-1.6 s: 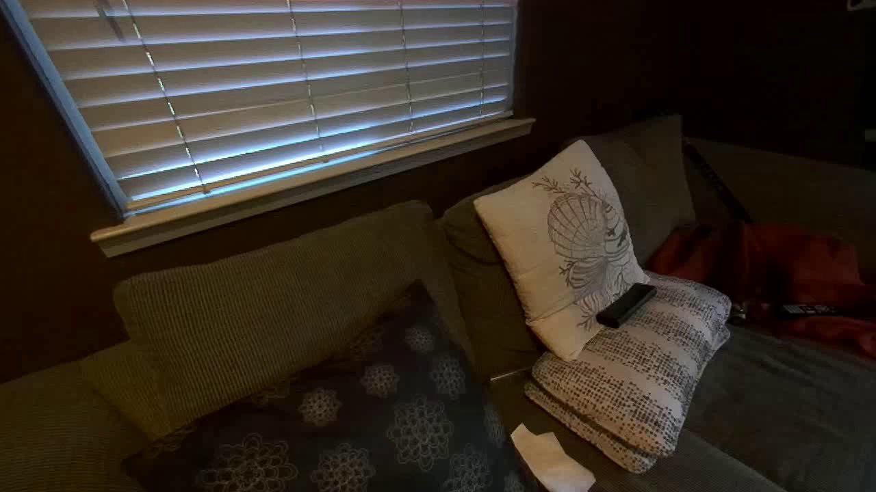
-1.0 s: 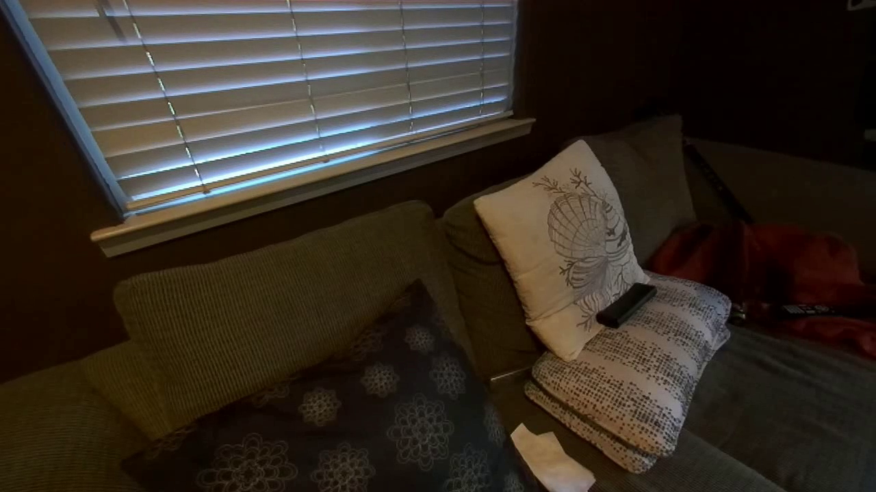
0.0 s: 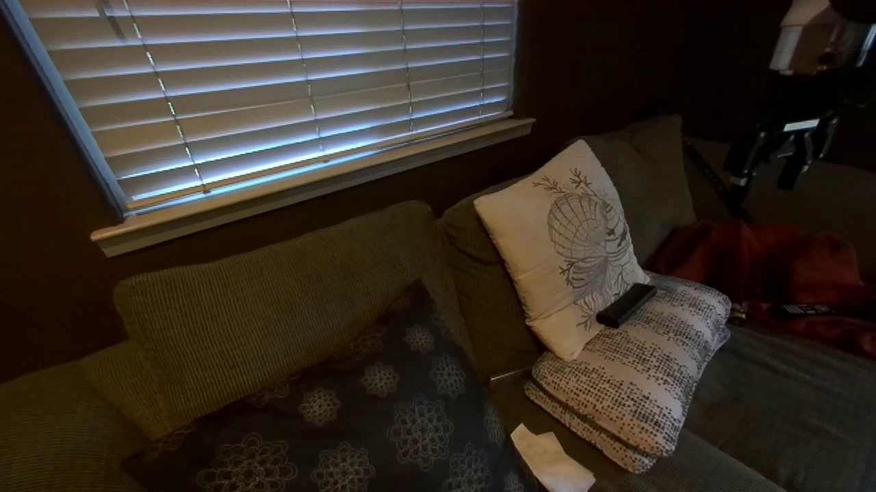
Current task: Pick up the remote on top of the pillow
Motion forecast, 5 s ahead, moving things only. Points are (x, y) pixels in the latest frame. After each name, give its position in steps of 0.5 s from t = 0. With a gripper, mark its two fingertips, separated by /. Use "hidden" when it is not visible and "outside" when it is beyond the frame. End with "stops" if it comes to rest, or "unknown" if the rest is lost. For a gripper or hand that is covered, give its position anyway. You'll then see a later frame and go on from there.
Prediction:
gripper: (782, 189)/(737, 200) (754, 215)/(711, 222) (754, 215)/(710, 221) (735, 225)/(690, 230) (710, 241)/(666, 247) (681, 263)/(638, 266) (654, 283)/(614, 284) (647, 297)/(607, 298) (640, 305)/(602, 307) (634, 312)/(597, 313) (635, 314)/(596, 314)

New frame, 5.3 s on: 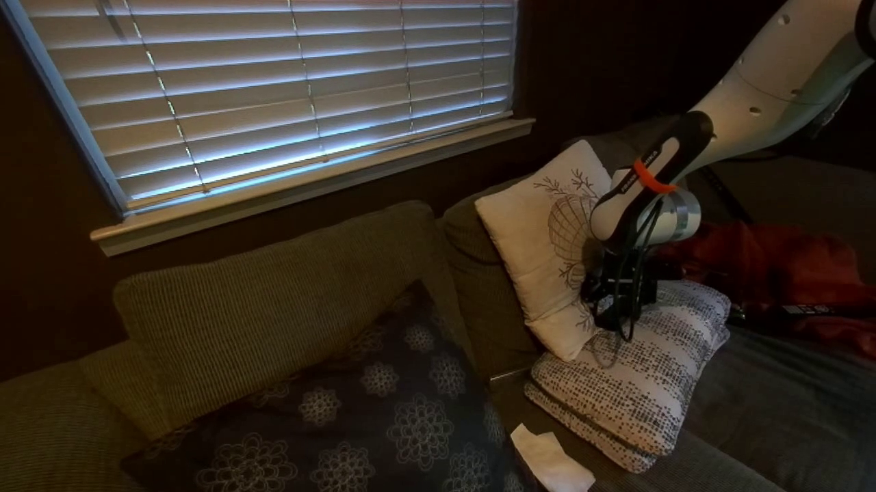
gripper: (635, 318)/(597, 317) (630, 323)/(606, 323) (632, 315)/(594, 314) (631, 318)/(593, 317) (621, 319)/(597, 318) (620, 320)/(602, 319) (620, 317)/(586, 314) (626, 313)/(585, 308) (618, 302)/(580, 297) (611, 299)/(576, 295) (617, 305)/(582, 301)

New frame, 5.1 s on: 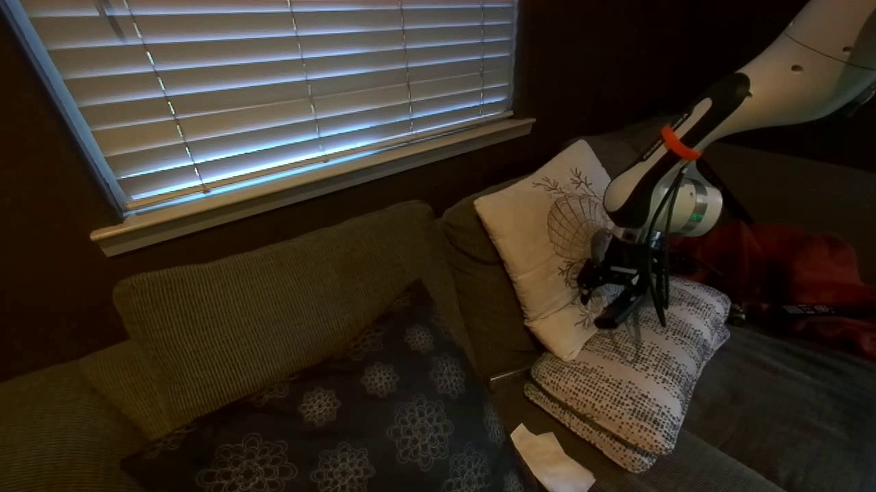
black remote control: (621, 306) (624, 306) (624, 306) (624, 306) (624, 306) (623, 305) (623, 304) (623, 302) (623, 299) (609, 289) (575, 277)
gripper: (621, 309)/(586, 305) (634, 313)/(595, 309) (642, 317)/(600, 313) (638, 321)/(597, 318) (632, 320)/(594, 320) (625, 324)/(600, 324) (629, 323)/(599, 323) (624, 323)/(602, 323) (621, 322)/(603, 320) (604, 313)/(587, 308) (573, 294)/(557, 283)

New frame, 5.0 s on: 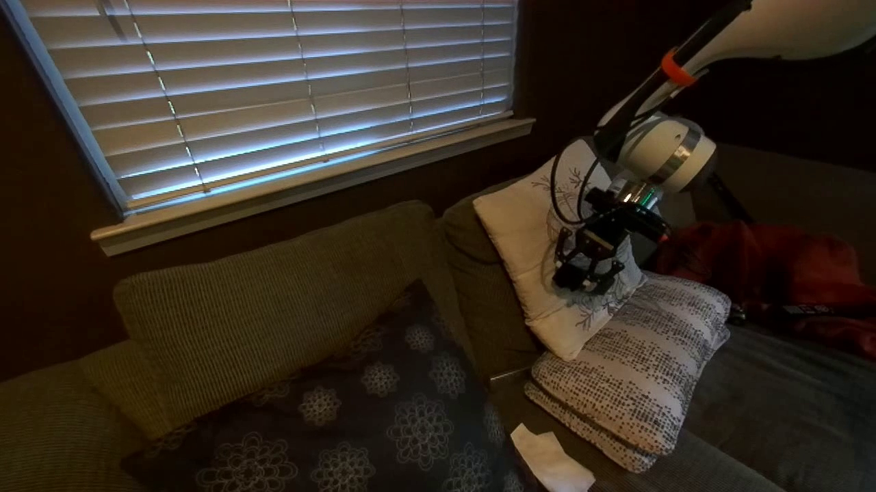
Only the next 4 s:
black remote control: (575, 277) (580, 307) (582, 349) (583, 360) stops
gripper: (573, 294)/(557, 283) (577, 276)/(565, 261) (600, 273)/(588, 258) (618, 293)/(592, 266) (625, 317)/(582, 292) (641, 325)/(592, 310) (640, 312)/(595, 310) (626, 293)/(585, 296) (622, 285)/(582, 288)

